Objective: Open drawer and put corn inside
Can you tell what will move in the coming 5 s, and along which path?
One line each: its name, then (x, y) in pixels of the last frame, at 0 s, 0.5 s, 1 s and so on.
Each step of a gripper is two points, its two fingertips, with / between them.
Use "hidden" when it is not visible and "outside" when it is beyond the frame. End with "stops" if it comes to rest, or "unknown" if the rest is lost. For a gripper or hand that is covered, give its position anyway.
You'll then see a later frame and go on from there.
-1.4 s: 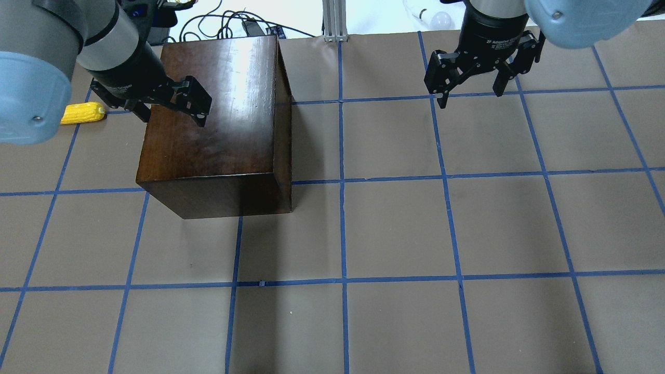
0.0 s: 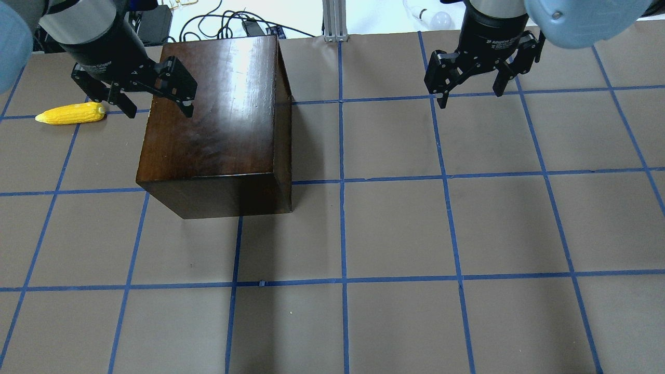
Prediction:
robot's left gripper: (139, 115)/(190, 113) (141, 118)/(193, 117) (140, 119)/(191, 118) (136, 119)/(186, 117) (111, 104)/(157, 96) (87, 113)/(123, 103) (97, 122)/(126, 115) (116, 127)/(143, 119) (128, 130)/(153, 119) (134, 135)/(158, 124) (135, 137)/(159, 127)

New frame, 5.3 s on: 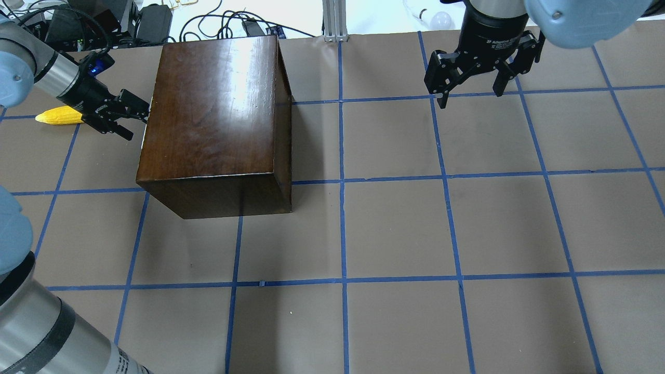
wooden drawer: hidden hidden (194, 126) (190, 126) (181, 127) (174, 127) (166, 128) (158, 129) stops
robot's left gripper: (134, 137)/(158, 127) (126, 138)/(152, 129) (118, 135)/(145, 127) (111, 135)/(138, 127) (102, 137)/(130, 129) (96, 138)/(124, 131) (82, 138)/(111, 131) (74, 139)/(103, 131) (66, 136)/(95, 129) (32, 128)/(63, 125) (29, 118)/(52, 130)

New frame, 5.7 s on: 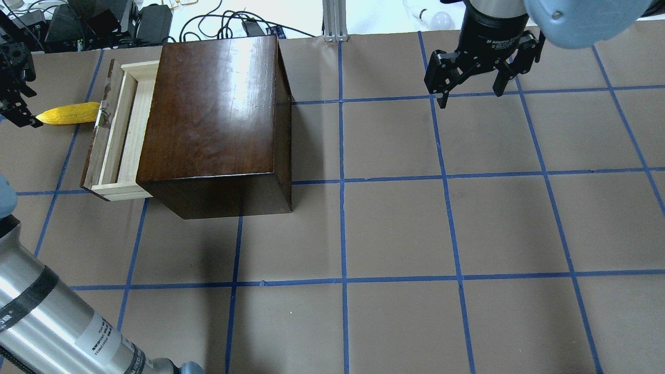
yellow corn cob: (72, 114) (72, 114) (72, 114) (72, 114) (72, 114) (71, 113) (69, 111) (66, 108) (60, 102) (50, 92) (38, 73)
robot's left gripper: (33, 98)/(40, 125) (58, 94)/(54, 122) (77, 93)/(72, 121) (81, 99)/(76, 127) (83, 102)/(78, 128) (81, 110)/(78, 125) (80, 113)/(79, 120) (79, 115)/(79, 117) (78, 114)/(78, 116) (68, 102)/(68, 104) (55, 82)/(56, 84)

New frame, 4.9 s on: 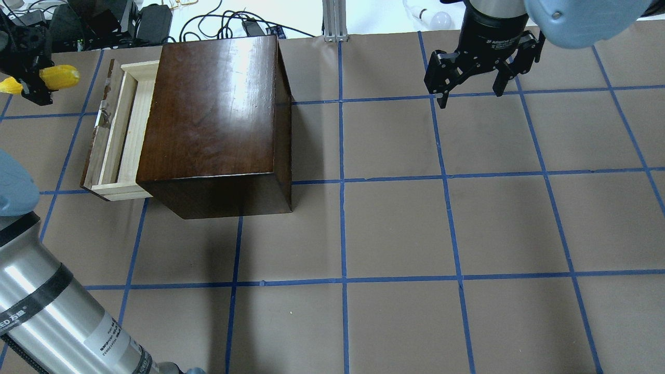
yellow corn cob: (40, 80) (38, 55) (56, 52) (76, 56) (84, 57) (90, 59) (97, 62) (103, 70) (106, 85) (107, 97) (108, 105)
robot's left gripper: (57, 87)/(57, 89) (59, 69)/(60, 71) (80, 68)/(82, 69) (96, 70)/(99, 71) (101, 70)/(104, 71) (108, 72)/(110, 72) (111, 76)/(114, 75) (117, 84)/(120, 84) (122, 101)/(124, 101) (124, 114)/(126, 114) (117, 119)/(130, 118)

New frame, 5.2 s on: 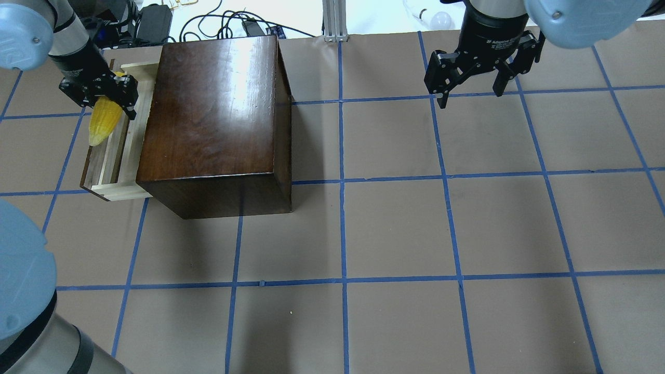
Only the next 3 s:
yellow corn cob: (108, 108) (132, 140) stops
robot's left gripper: (111, 118)/(134, 117) (97, 113)/(134, 112) (85, 99)/(128, 98) (119, 89)/(167, 89) (127, 112)/(180, 112) (135, 121)/(187, 120) (139, 120)/(192, 118)

